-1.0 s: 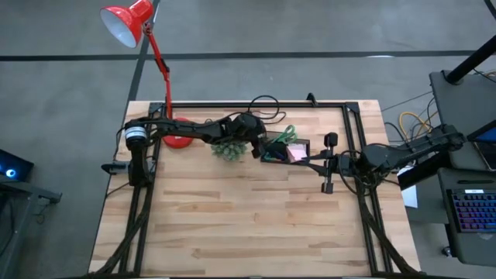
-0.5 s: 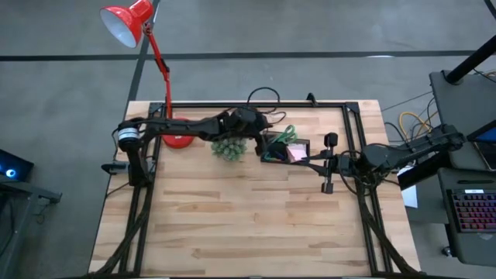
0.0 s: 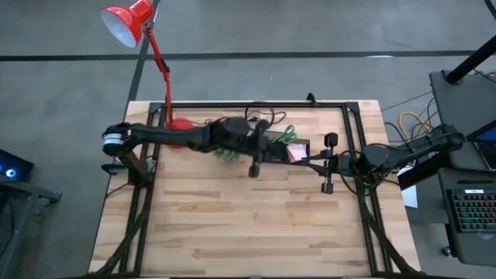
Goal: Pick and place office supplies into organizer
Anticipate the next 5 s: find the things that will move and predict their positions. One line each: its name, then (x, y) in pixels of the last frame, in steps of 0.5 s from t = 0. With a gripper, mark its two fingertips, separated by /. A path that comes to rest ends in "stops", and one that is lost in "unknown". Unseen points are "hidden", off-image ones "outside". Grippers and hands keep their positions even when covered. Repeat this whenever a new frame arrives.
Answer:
robot's left gripper: (281, 149)/(280, 153) (241, 156)/(241, 156) (203, 155)/(203, 155) (196, 159)/(196, 159) stops
robot's right gripper: (301, 162)/(301, 159) (301, 162)/(301, 159) (301, 162)/(301, 160) (301, 162)/(301, 160) (302, 162)/(302, 160) (312, 156)/(312, 156) (314, 161)/(314, 161) stops

